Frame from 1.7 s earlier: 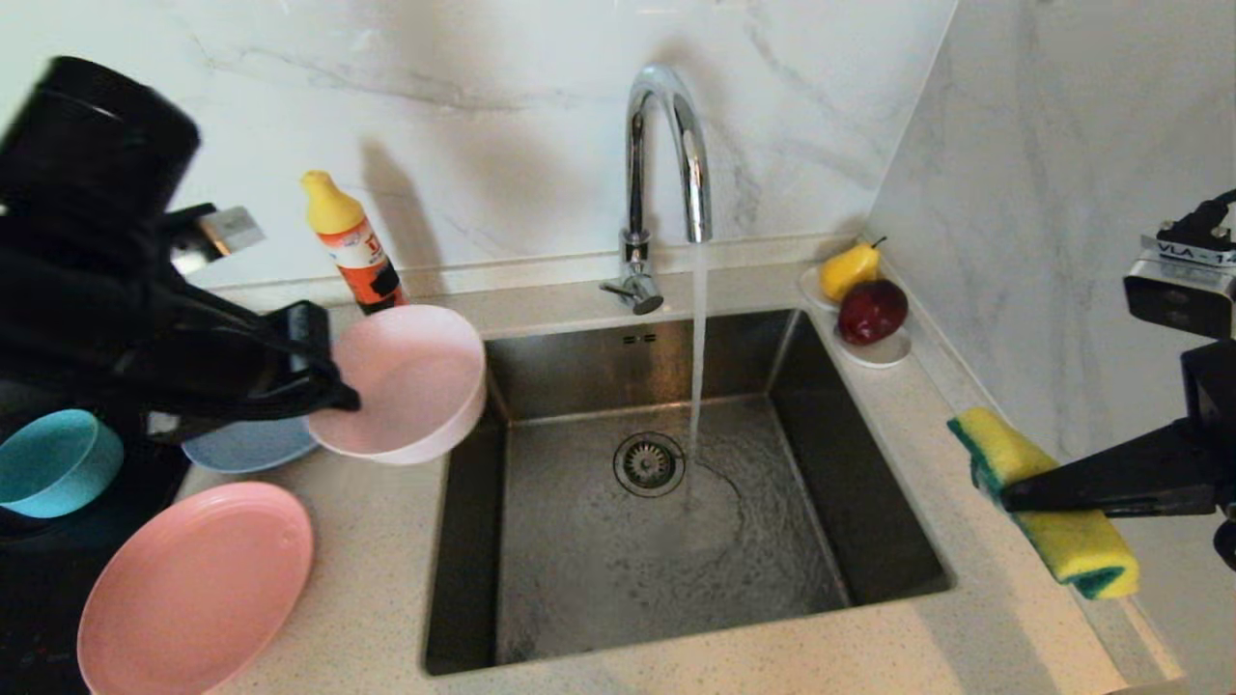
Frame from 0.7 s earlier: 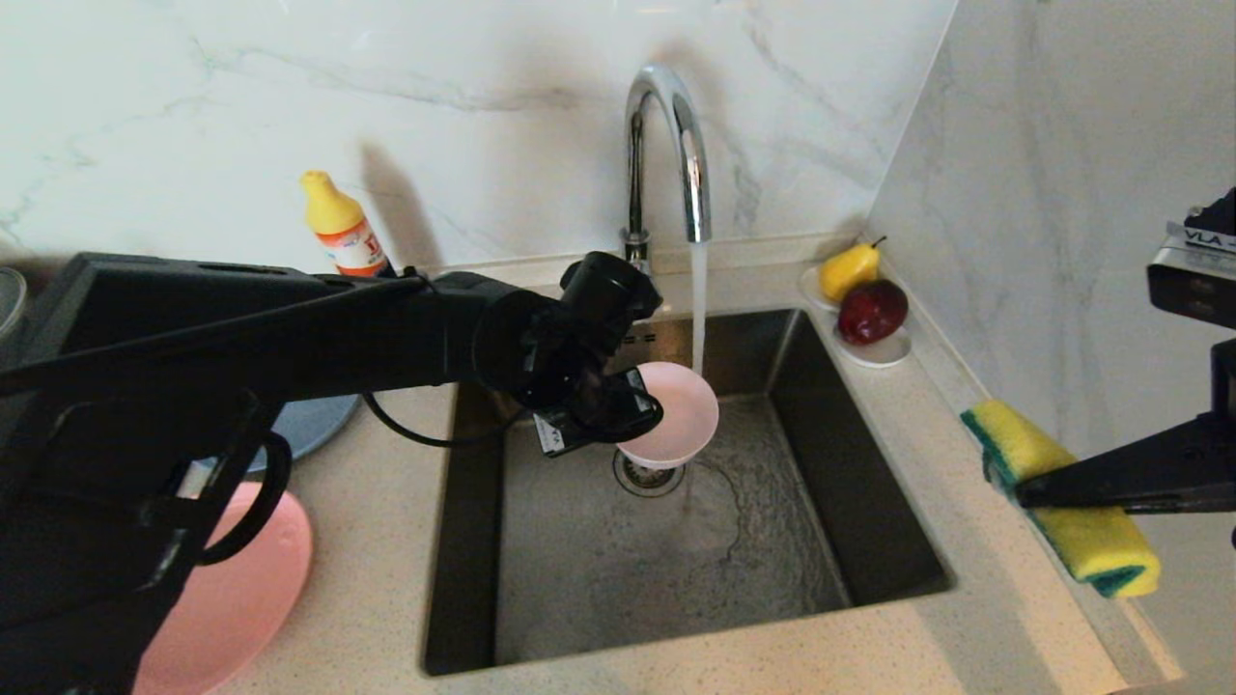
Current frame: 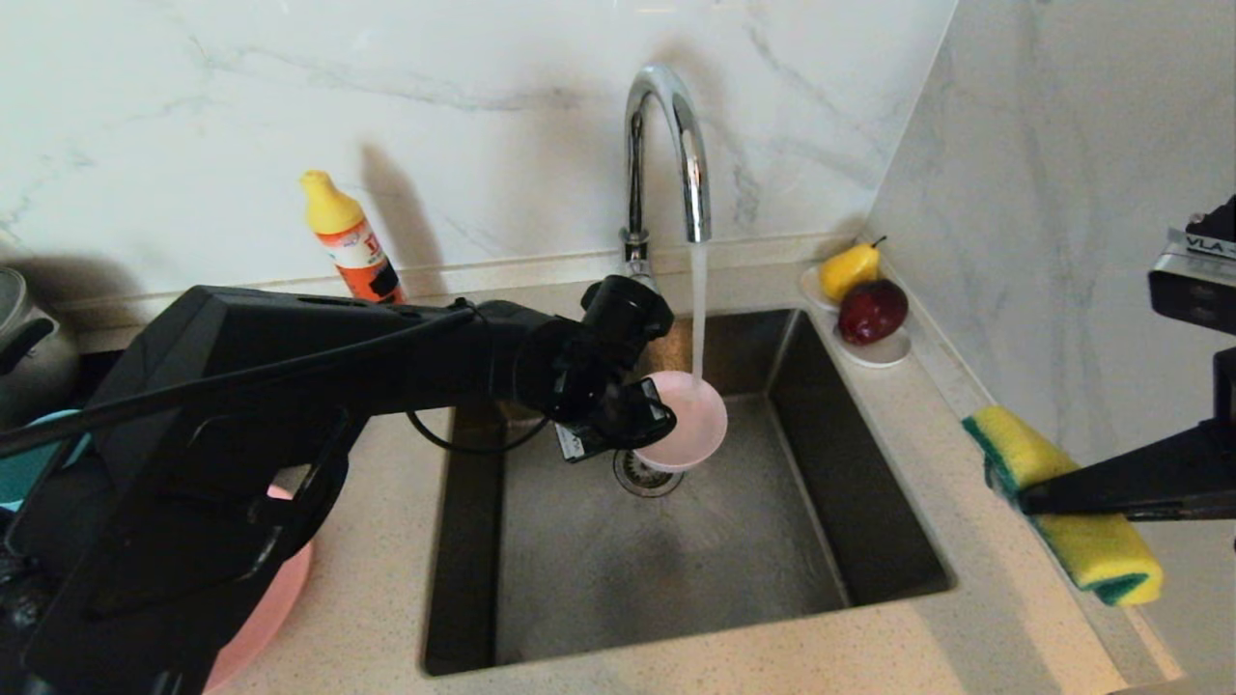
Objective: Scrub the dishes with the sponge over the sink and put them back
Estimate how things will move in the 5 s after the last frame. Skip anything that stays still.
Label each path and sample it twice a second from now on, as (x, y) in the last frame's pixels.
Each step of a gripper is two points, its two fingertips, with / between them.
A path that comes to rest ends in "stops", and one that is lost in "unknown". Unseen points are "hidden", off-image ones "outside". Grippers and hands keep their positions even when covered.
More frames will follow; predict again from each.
pink bowl: (674, 421) (612, 411) (573, 372) (552, 318) (536, 258) (533, 225) (530, 224) (536, 300) (579, 400) (616, 443) (641, 432)
yellow and green sponge: (1062, 506) (1053, 520) (1046, 536) (1042, 545) (1039, 546) (1037, 546) (1038, 547) (1044, 552) (1026, 578) (947, 597) (832, 609)
robot's left gripper: (624, 434)/(625, 434) (557, 426)/(558, 426) (512, 371)/(513, 371) (498, 311)/(499, 311) (473, 243)/(475, 243) (466, 218)/(468, 218) (463, 211)/(465, 210) (475, 283)/(477, 283) (520, 404)/(521, 404) (571, 443)/(572, 443) (579, 426)/(580, 426)
robot's right gripper: (1031, 499)/(1032, 501) (1024, 516)/(1025, 517) (1017, 533)/(1018, 534) (1014, 539)/(1015, 540) (1011, 540)/(1013, 541) (1009, 541)/(1009, 542) (1009, 539)/(1010, 540) (1015, 546)/(1017, 547) (998, 564)/(998, 564) (926, 595)/(927, 595) (805, 600)/(807, 600)

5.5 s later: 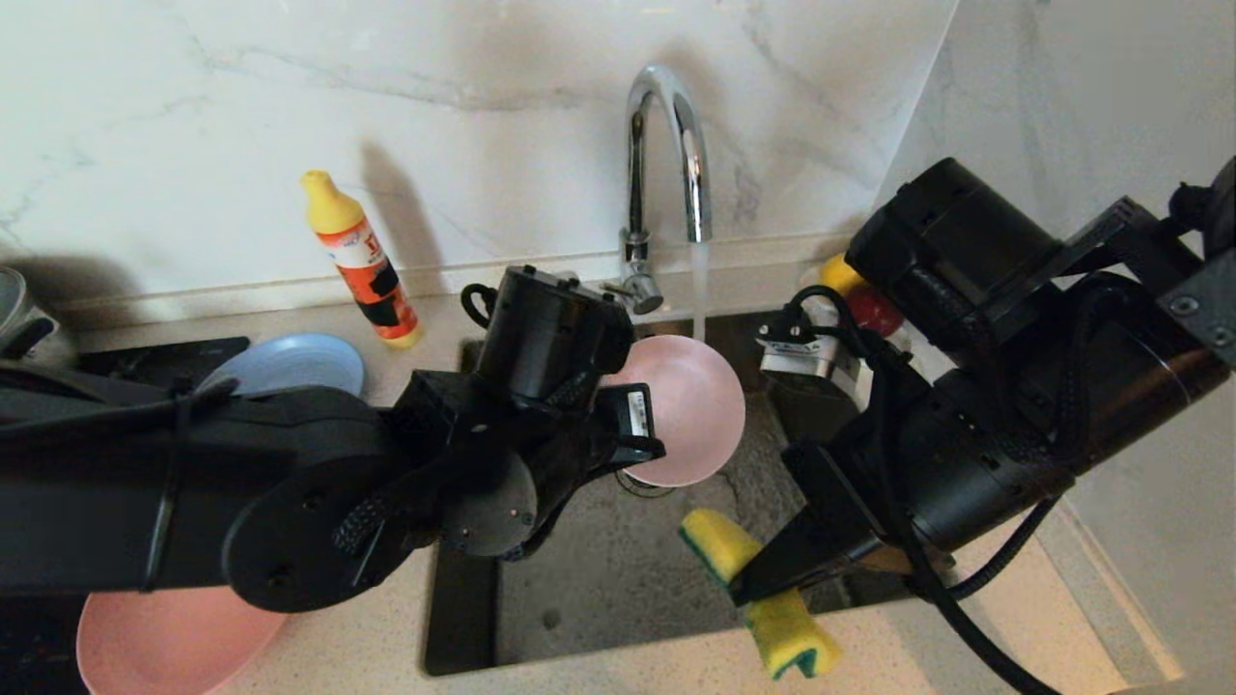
pink bowl: (670, 409) (683, 409) (680, 406) (677, 396) (683, 406) (692, 421) (701, 436) (698, 430) stops
yellow and green sponge: (759, 593) (725, 531) (719, 490) (736, 469) (729, 465) (716, 465) (703, 465) (700, 465) (721, 455) (737, 423) (702, 455)
robot's left gripper: (605, 404)/(606, 404) (616, 399)/(618, 399) (614, 395)/(616, 395) (608, 384)/(610, 384) (609, 385)/(610, 385) (620, 409)/(621, 409) (632, 415)/(634, 415) (630, 408)/(632, 408) stops
robot's right gripper: (742, 590)/(744, 590) (712, 527)/(714, 528) (709, 474)/(711, 475) (733, 462)/(734, 463) (711, 449)/(713, 450) (700, 457)/(701, 458) (694, 461)/(696, 462) (692, 464)/(693, 465) (716, 455)/(718, 456) (730, 420)/(732, 421) (693, 453)/(694, 454)

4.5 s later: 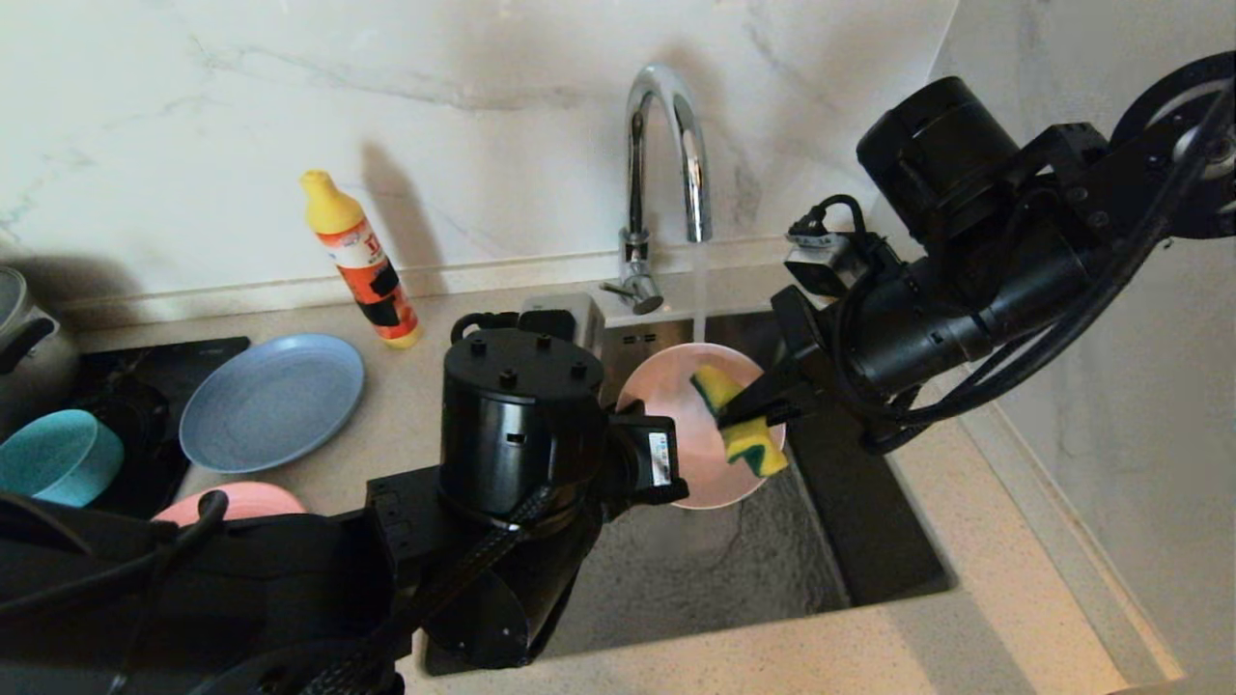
pink bowl: (697, 427) (699, 423) (697, 418) (697, 416) (682, 411) (633, 402) (628, 400) (647, 400) (666, 400) (670, 414) (669, 430)
yellow and green sponge: (738, 421) (700, 457) (720, 466) (764, 429) (808, 393) (867, 369) (919, 381) (967, 410) (1015, 440) (1022, 446) (1021, 449)
robot's left gripper: (629, 406)/(631, 406) (629, 403)/(630, 403) (628, 399)/(630, 399) (627, 398)/(629, 398) (619, 398)/(621, 398) (571, 388)/(573, 388) (546, 408)/(547, 407) (591, 402)/(593, 402) (614, 404)/(615, 404) (617, 421)/(618, 421) (619, 438)/(620, 438)
robot's right gripper: (729, 418)/(731, 419) (691, 456)/(693, 457) (717, 467)/(719, 468) (753, 428)/(755, 429) (801, 385)/(802, 386) (854, 360)/(855, 362) (906, 388)/(908, 390) (973, 441)/(974, 442) (992, 439)/(993, 441) stops

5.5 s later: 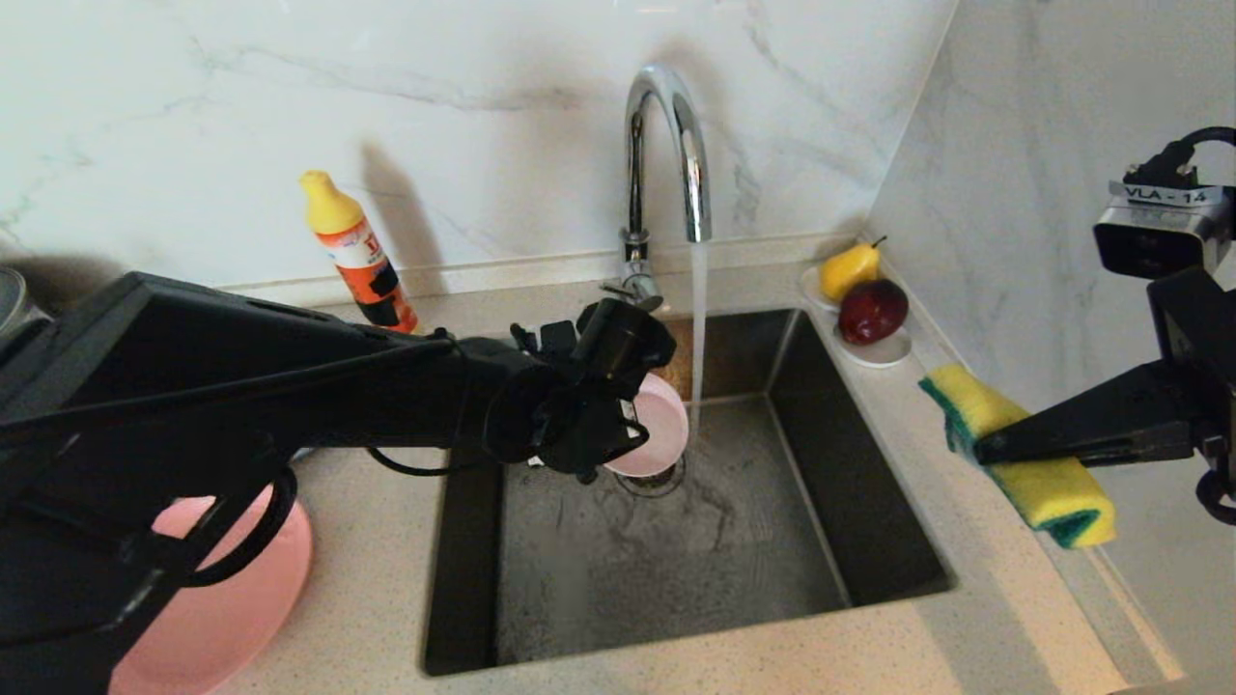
pink bowl: (635, 425) (590, 408) (550, 386) (521, 350) (516, 305) (508, 237) (504, 237) (514, 287) (451, 331) (370, 374) (191, 409)
yellow and green sponge: (1016, 456) (1009, 463) (1002, 473) (991, 480) (971, 473) (962, 481) (962, 481) (963, 482) (964, 487) (964, 492) (964, 501)
robot's left gripper: (581, 427)/(582, 427) (528, 402)/(530, 401) (488, 373)/(490, 373) (456, 344)/(458, 344) (456, 303)/(457, 303) (440, 241)/(442, 241) (437, 242)/(439, 242) (448, 275)/(450, 275) (469, 310)/(470, 310) (319, 388)/(320, 388) (121, 440)/(123, 439)
robot's right gripper: (989, 451)/(991, 453) (981, 458)/(982, 460) (977, 467)/(979, 468) (968, 476)/(969, 478) (949, 468)/(950, 469) (941, 476)/(942, 477) (941, 477)/(942, 478) (945, 475)/(946, 476) (947, 483)/(948, 485) (945, 486)/(946, 487) (946, 495)/(948, 496)

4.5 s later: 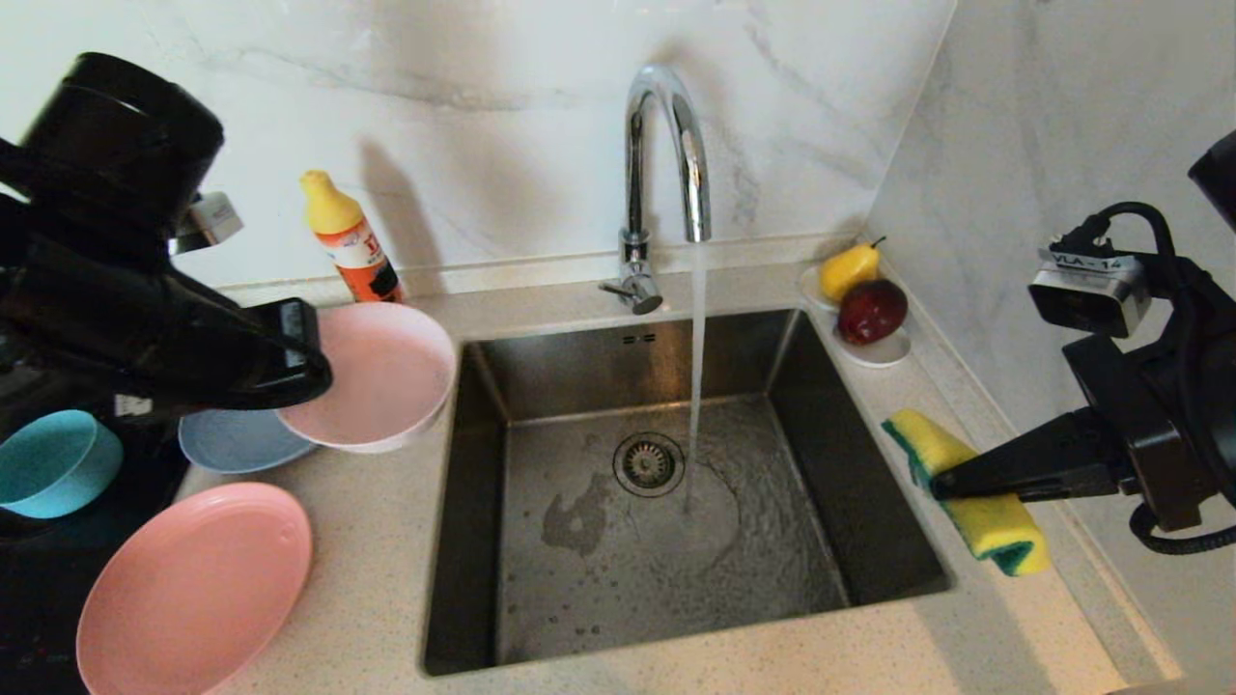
pink bowl: (365, 376) (179, 411) (51, 477) (0, 543) (0, 600) (0, 605) (0, 599) (0, 587) stops
robot's left gripper: (303, 392)/(305, 391) (110, 445)/(112, 444) outside outside outside outside outside outside outside outside outside

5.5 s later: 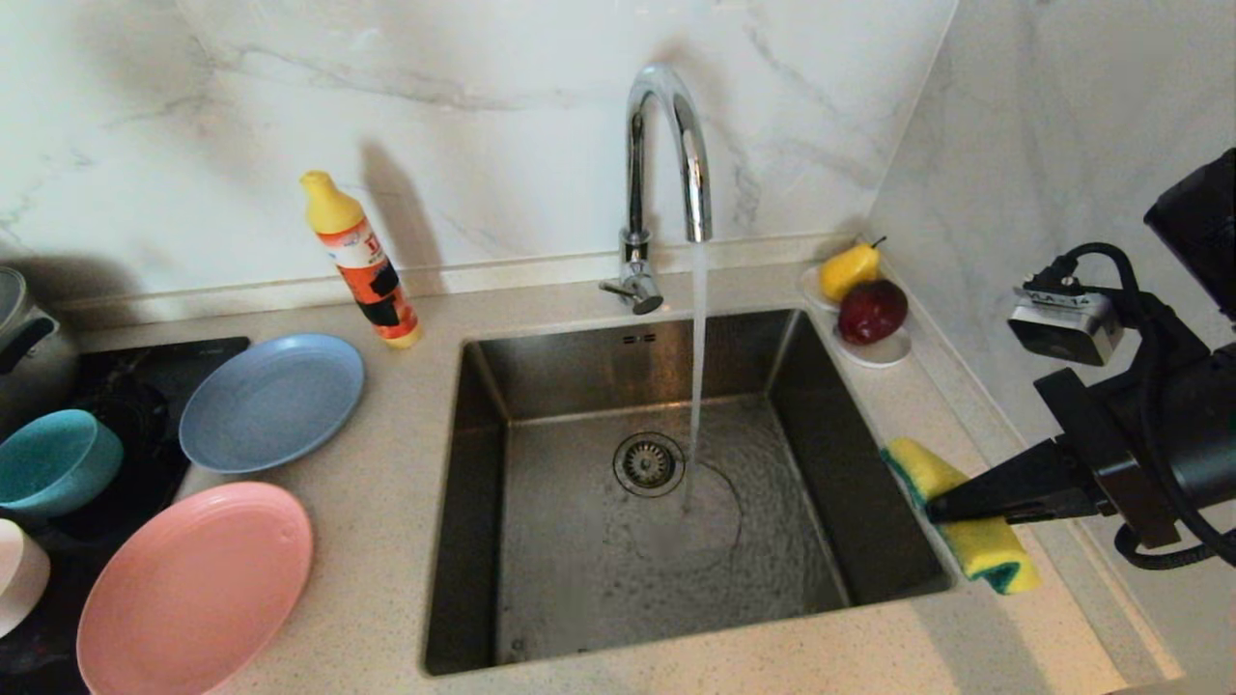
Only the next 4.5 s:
robot's left gripper: outside (39, 478)/(76, 457) (90, 496)/(167, 453) (118, 496)/(204, 445) (147, 483)/(233, 431) (160, 473)/(244, 420) (181, 461)/(262, 411) (204, 453)/(283, 404) (192, 450)/(274, 403) (180, 454)/(267, 408)

